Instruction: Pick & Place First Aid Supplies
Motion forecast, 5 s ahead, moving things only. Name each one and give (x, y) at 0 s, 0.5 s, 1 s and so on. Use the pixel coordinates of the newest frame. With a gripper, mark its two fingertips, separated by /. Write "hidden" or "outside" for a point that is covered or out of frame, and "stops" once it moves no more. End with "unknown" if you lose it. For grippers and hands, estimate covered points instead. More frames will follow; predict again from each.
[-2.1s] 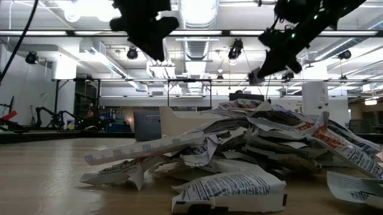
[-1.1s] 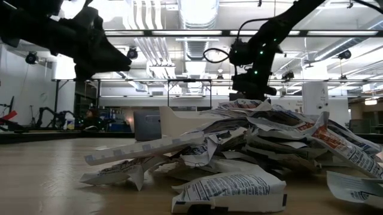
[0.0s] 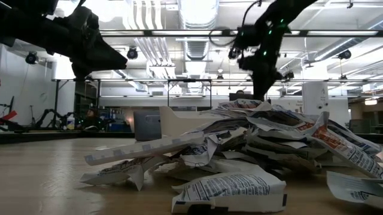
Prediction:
robot's left gripper: (125, 64)/(126, 59) (127, 59)/(128, 53) (143, 45)/(144, 39) (159, 37)/(161, 30) (160, 38)/(163, 30) (169, 37)/(173, 28) (175, 34)/(180, 25) (174, 31)/(179, 20) (164, 42)/(171, 29) (122, 78)/(125, 64) (117, 127)/(113, 120)
robot's right gripper: (255, 98)/(258, 99) (272, 60)/(272, 62) (299, 46)/(299, 50) (297, 47)/(297, 49) (296, 53)/(295, 57) (303, 36)/(302, 41) (316, 26)/(314, 30) (314, 34)/(312, 39) (312, 39)/(311, 42) stops

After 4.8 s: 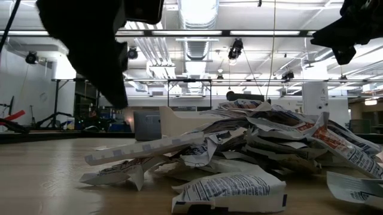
flat packet with blue squares: (145, 149) (145, 149) (145, 149) (145, 149) (144, 149) (143, 150) (144, 154) (126, 159) (111, 159) (107, 158) (111, 158)
white sachet with dark print: (124, 170) (124, 170) (124, 170) (124, 170) (124, 170) (126, 170) (132, 171) stops
robot's left gripper: (123, 104)/(121, 95) (127, 122)/(124, 114) (140, 136)/(138, 130) (140, 141)/(138, 136) (142, 150)/(139, 146) (139, 157)/(135, 153) (145, 152)/(144, 151) (139, 156)/(139, 156) (103, 162)/(103, 162) (117, 139)/(117, 139) (128, 138)/(128, 138)

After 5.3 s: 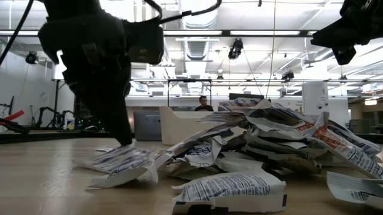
flat packet with blue squares: (117, 158) (113, 160) (106, 162) (105, 162) (104, 159) (102, 158) (111, 153) (118, 150) stops
robot's left gripper: (129, 143)/(129, 143) (126, 147)/(126, 147) (123, 152)/(124, 152) (121, 154)/(123, 152) (111, 183)/(112, 183) (115, 182)/(115, 182) (123, 162)/(123, 162) (133, 149)/(133, 149) (140, 120)/(142, 120) (141, 128)/(147, 124) (142, 140)/(149, 137)

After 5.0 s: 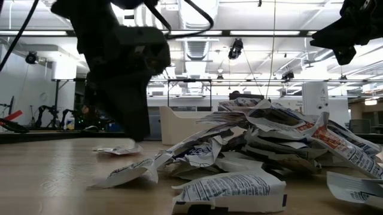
flat packet with blue squares: (120, 149) (124, 150) (134, 151) (160, 78) (175, 24) hidden hidden hidden hidden hidden hidden
robot's left gripper: (142, 140)/(149, 137) (127, 176)/(133, 177) (135, 194)/(135, 194) (178, 61)/(178, 61) outside (182, 49)/(182, 49) (168, 87)/(168, 87) (173, 116)/(173, 116) (171, 123)/(171, 123) (165, 130)/(165, 129) (158, 106)/(161, 105)

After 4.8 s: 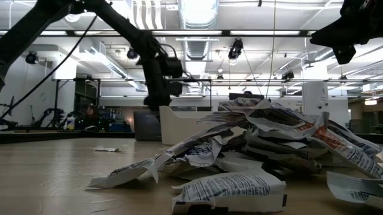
white sachet with dark print: (132, 170) (132, 170) (132, 170) (132, 170) (132, 170) (132, 170) (128, 170) (120, 171) (109, 167) (99, 163) (95, 149)
white sachet with blue lettering: (203, 152) (203, 152) (203, 152) (203, 152) (203, 152) (203, 152) (195, 152) (175, 153) (159, 152) (142, 151) (131, 152)
creased white packet: (196, 164) (196, 164) (196, 164) (196, 164) (196, 164) (196, 164) (195, 163) (191, 163) (183, 161) (175, 158) (171, 158)
robot's left gripper: (162, 121)/(165, 120) (157, 85)/(161, 81) (171, 63)/(178, 55) (144, 77)/(153, 60) (141, 145)/(152, 137) (147, 149)/(160, 142) (131, 166)/(143, 162) (104, 179)/(114, 181) (97, 153)/(102, 158) (95, 168)/(99, 174) (92, 180)/(92, 181)

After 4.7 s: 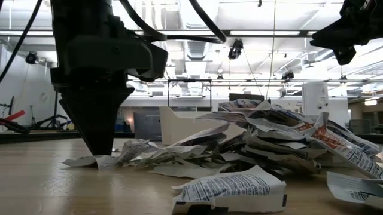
white sachet with dark print: (95, 161) (95, 141) (95, 121) (166, 78) (238, 40) (238, 46) (238, 44) (238, 44) (238, 44) (241, 45) hidden
white sachet with blue lettering: (135, 150) (128, 153) (122, 156) stops
robot's left gripper: (88, 178)/(91, 183) (93, 175)/(93, 175) (95, 126)/(95, 126) (201, 51)/(201, 51) (235, 37)/(235, 37) (233, 38)/(233, 38) stops
robot's right gripper: (312, 39)/(310, 44) (312, 40)/(310, 44) (312, 39)/(310, 44) (315, 28)/(313, 33) (297, 21)/(294, 30) (263, 28)/(262, 44) (243, 34)/(245, 49) (236, 37)/(239, 52) (235, 40)/(238, 52) (238, 48)/(239, 51) (245, 54)/(245, 54)

